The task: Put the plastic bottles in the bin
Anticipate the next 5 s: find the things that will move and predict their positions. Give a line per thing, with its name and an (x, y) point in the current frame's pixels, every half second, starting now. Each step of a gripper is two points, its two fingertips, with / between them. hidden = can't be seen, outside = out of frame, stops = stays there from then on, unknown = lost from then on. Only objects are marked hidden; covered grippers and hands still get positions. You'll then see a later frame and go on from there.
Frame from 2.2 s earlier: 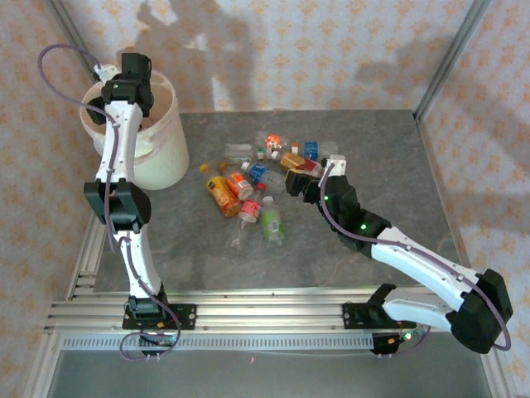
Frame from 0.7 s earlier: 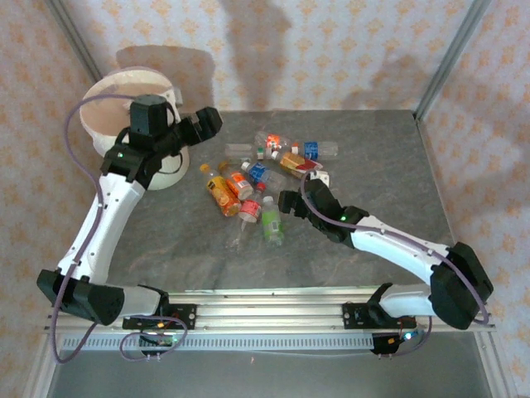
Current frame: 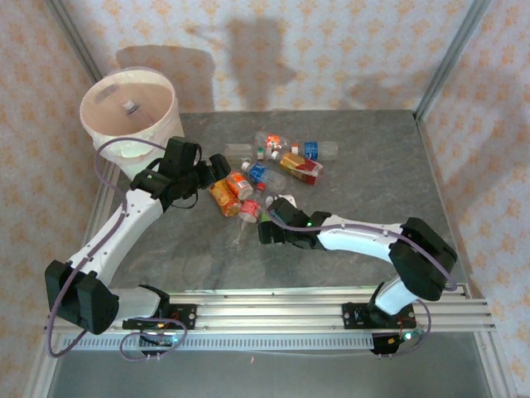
green-label clear bottle: (272, 222) (272, 222) (276, 205) (269, 186) (260, 170) (254, 166) (253, 165) (241, 152) (224, 133) hidden hidden
robot's left gripper: (198, 182)/(224, 167) (197, 183)/(223, 167) (200, 181)/(225, 166) (224, 171)/(247, 159) (248, 170)/(270, 166) (253, 166)/(267, 164) (253, 164)/(265, 162) (246, 157)/(259, 156) (204, 121)/(222, 118) (123, 90)/(144, 82) (95, 94)/(113, 85)
robot's right gripper: (265, 231)/(292, 226) (270, 236)/(290, 232) (276, 223)/(291, 220) (271, 201)/(286, 197) (254, 191)/(268, 187) (250, 188)/(263, 183) (243, 184)/(266, 175) (246, 182)/(273, 171) (270, 172)/(301, 167) (276, 172)/(307, 170) (278, 173)/(309, 172)

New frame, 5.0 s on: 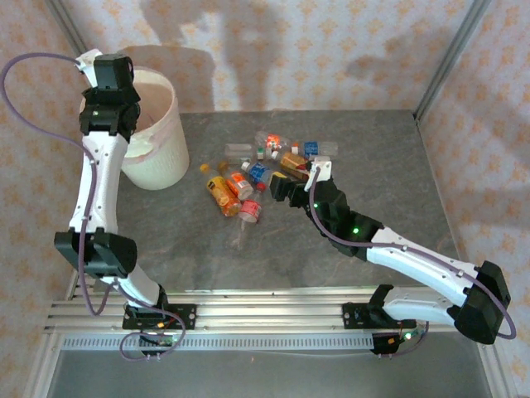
green-label clear bottle: hidden hidden (137, 91) hidden hidden hidden (147, 129) stops
robot's left gripper: (95, 94)/(113, 84) (103, 107)/(116, 95) (122, 100)/(135, 79) (122, 98)/(137, 72) (130, 94)/(151, 69) (183, 151)/(213, 137) (194, 194)/(219, 182) (205, 186)/(224, 177) (199, 190)/(215, 182) (200, 186)/(213, 181) (207, 170)/(220, 167)
robot's right gripper: (278, 173)/(309, 172) (281, 173)/(312, 173) (284, 173)/(315, 174) (287, 172)/(318, 173) (290, 173)/(321, 176) (287, 176)/(318, 179) (286, 176)/(317, 180) (294, 172)/(325, 177) stops

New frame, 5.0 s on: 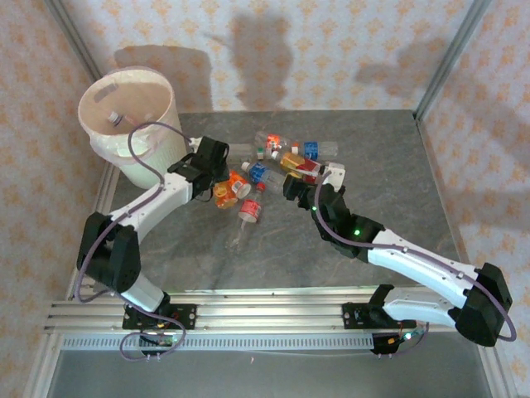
orange bottle with yellow cap: (220, 182) (219, 156) (181, 93) (137, 59) (135, 71) (152, 106) (149, 127) hidden (149, 127) stops
robot's left gripper: (207, 171)/(220, 167) (211, 146)/(224, 145) (175, 83)/(191, 82) (108, 51)/(123, 46) (119, 61)/(132, 58) (131, 79)/(157, 73) (120, 71)/(152, 59) (145, 97)/(177, 79) (186, 149)/(215, 133) (211, 180)/(237, 169) (214, 184)/(235, 174)

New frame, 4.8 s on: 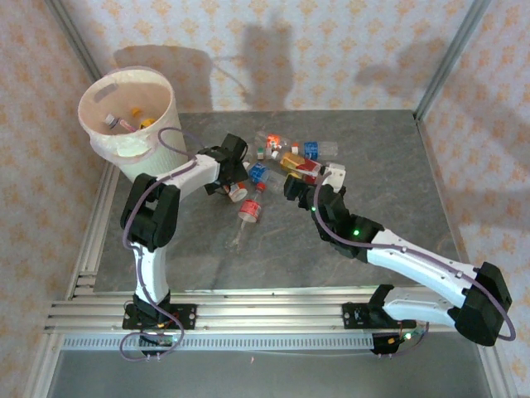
small orange-label bottle: (231, 182) (228, 182) (226, 176) (219, 166) (190, 140) (162, 114) (145, 98) hidden (120, 119) (125, 125) hidden
robot's left gripper: (214, 186)/(237, 176) (215, 187)/(234, 179) (217, 186)/(231, 181) (216, 166)/(232, 160) (216, 126)/(234, 122) (171, 87)/(192, 82) (107, 84)/(128, 75) (95, 88)/(115, 83) (86, 97)/(111, 93) (75, 96)/(108, 81) (126, 99)/(157, 82)

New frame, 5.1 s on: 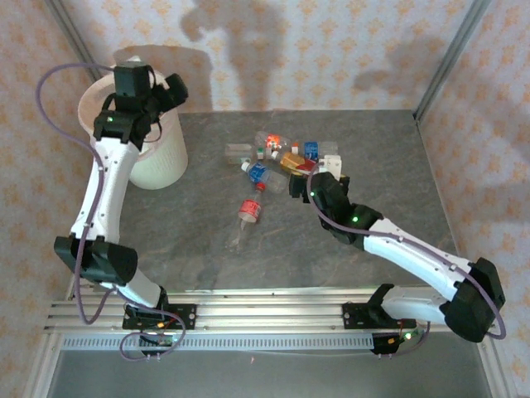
gold and red label bottle: (298, 167) (298, 167) (298, 167) (296, 167) (296, 163) (297, 158) (291, 154) (265, 155) (256, 159) (251, 161) (243, 154)
robot's left gripper: (144, 101)/(174, 85) (187, 136)/(213, 122) (190, 163)/(214, 148) (190, 165)/(213, 149) (196, 169)/(219, 153) (201, 171)/(225, 156) (221, 164)/(243, 151) (239, 157)/(258, 146) (238, 155)/(258, 146) (238, 155)/(255, 146) (239, 153)/(253, 146)
robot's right gripper: (299, 174)/(332, 176) (307, 176)/(336, 172) (306, 179)/(327, 164) (301, 180)/(317, 164) (306, 188)/(316, 177) (311, 187)/(324, 177) (291, 177)/(305, 170) (263, 179)/(275, 170) (255, 181)/(265, 172) (250, 188)/(261, 179) (249, 189)/(267, 175)

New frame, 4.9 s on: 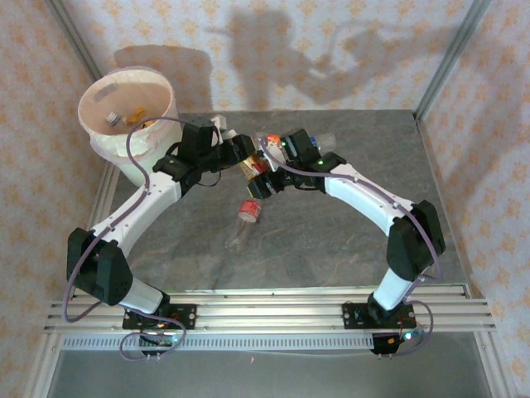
gold and red label bottle: (249, 161) (219, 129) (149, 83) hidden (125, 106) (133, 124) stops
robot's left gripper: (239, 153)/(253, 146) (205, 122)/(222, 115) (118, 70)/(142, 60) (88, 59)/(110, 50) (101, 97)/(120, 88) (106, 108)/(135, 91) (108, 95)/(137, 74) (171, 128)/(196, 117) (154, 153)/(181, 142) (147, 167)/(176, 155) (150, 171)/(179, 159)
robot's right gripper: (250, 188)/(265, 176) (259, 169)/(284, 153) (287, 154)/(320, 144) (300, 151)/(335, 144) (302, 153)/(336, 147) (301, 156)/(334, 150) (300, 152)/(333, 150) (318, 123)/(346, 135) (322, 117)/(336, 139) (319, 132)/(330, 154) (321, 142)/(328, 158)

